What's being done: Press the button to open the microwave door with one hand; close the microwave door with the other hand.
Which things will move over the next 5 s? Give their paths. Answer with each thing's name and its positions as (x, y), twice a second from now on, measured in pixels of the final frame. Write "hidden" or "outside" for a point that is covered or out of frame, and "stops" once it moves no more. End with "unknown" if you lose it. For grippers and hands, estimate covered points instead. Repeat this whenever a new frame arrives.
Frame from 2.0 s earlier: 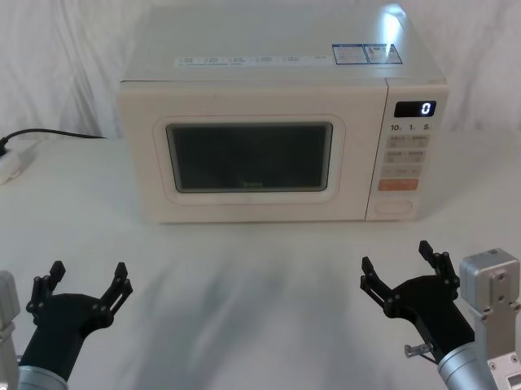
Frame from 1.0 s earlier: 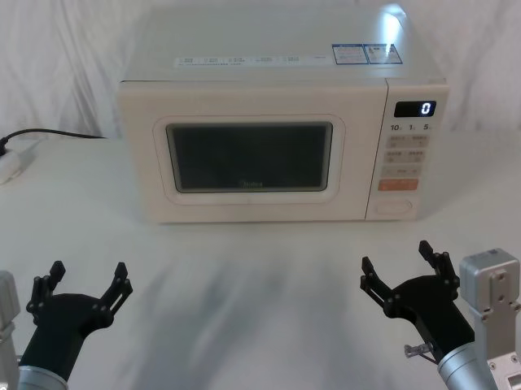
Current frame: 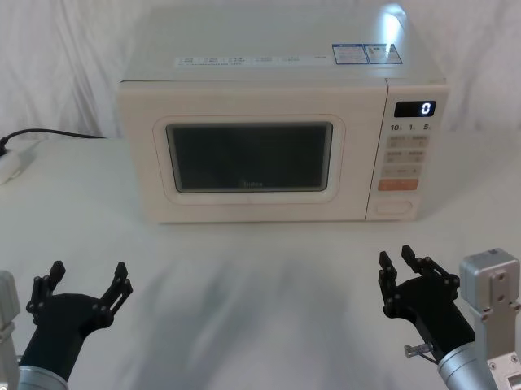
robot's right gripper: (397, 259) (399, 262) (399, 262) (403, 244) (399, 228) (400, 224) (402, 222) (403, 215) (400, 211) (397, 209) (403, 205)

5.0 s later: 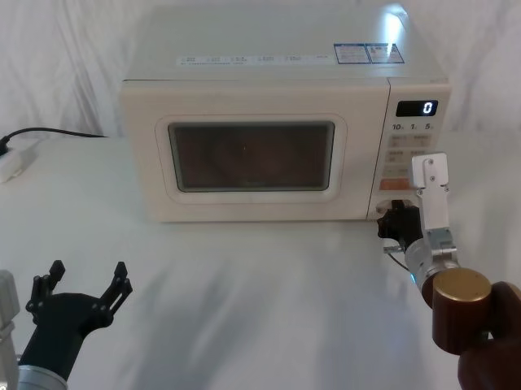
cream microwave door with window: (256, 152) (256, 152) (250, 179) (222, 214) (190, 234) (181, 236) stops
robot's right gripper: (403, 205) (406, 206) (405, 205) (402, 204) (400, 208) (397, 212) (401, 223) (430, 226) stops

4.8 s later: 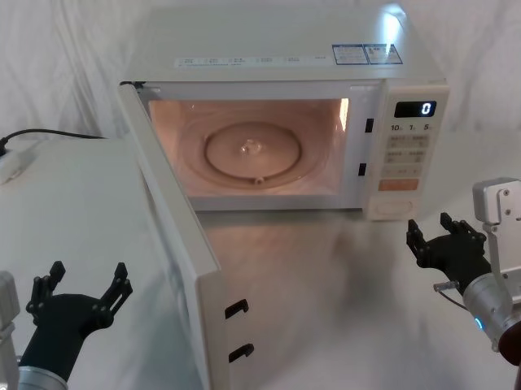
robot's left gripper: (90, 270) (90, 270) (90, 270) (90, 270) (90, 270) (90, 270) (88, 274) (89, 273) (92, 253) (106, 241) (143, 244)

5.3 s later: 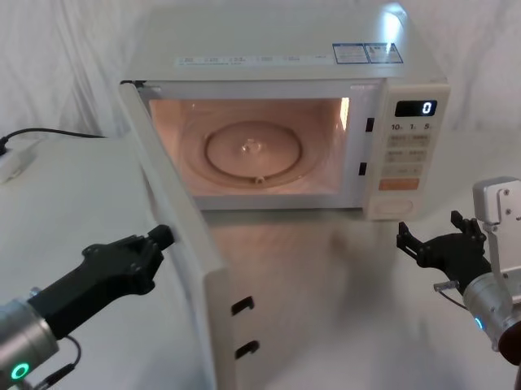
cream microwave door with window: (184, 236) (213, 225) (234, 209) (245, 193) (249, 181) (252, 170) (253, 163) (254, 157) (254, 155) stops
robot's left gripper: (167, 236) (204, 211) (232, 185) (246, 165) (262, 147) (256, 139) (261, 132) (267, 117) (269, 117) (267, 114) (266, 110)

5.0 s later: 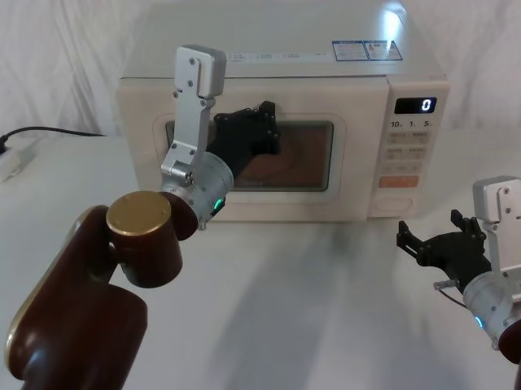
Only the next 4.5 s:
robot's left gripper: (266, 110) (265, 109) (266, 108) (259, 117) (199, 156) (163, 188) (130, 222) (83, 244) (87, 243) (89, 242)

